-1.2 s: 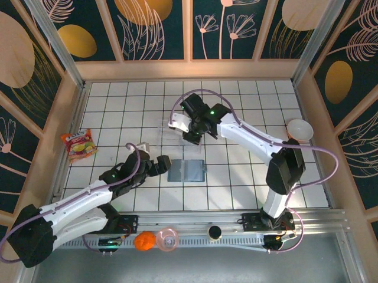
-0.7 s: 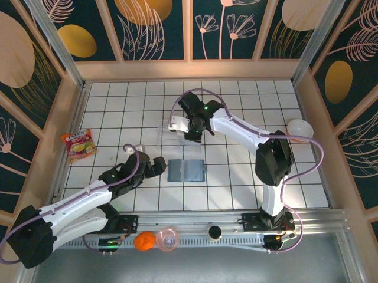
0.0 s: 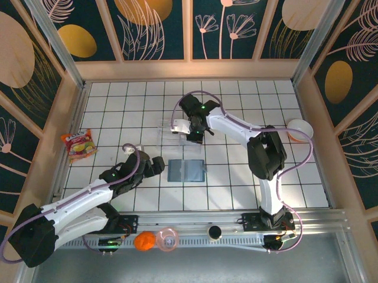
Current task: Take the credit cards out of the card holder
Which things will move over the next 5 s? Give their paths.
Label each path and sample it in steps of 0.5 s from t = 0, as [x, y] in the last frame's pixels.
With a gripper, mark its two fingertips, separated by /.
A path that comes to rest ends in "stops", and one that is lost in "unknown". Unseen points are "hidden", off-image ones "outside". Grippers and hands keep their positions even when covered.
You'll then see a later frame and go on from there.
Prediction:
robot's left gripper: [141, 167]/[160, 161] [141, 167]/[160, 162] [139, 163]/[158, 158] [123, 136]/[143, 128] [89, 131]/[109, 120] [93, 134]/[114, 126] stops
robot's right gripper: [191, 138]/[191, 138] [191, 139]/[191, 137] [182, 124]/[184, 118] [195, 120]/[205, 115] [209, 117]/[230, 115] [228, 112]/[249, 114] [245, 117]/[267, 119] [261, 127]/[281, 133] [259, 125]/[278, 130] stops

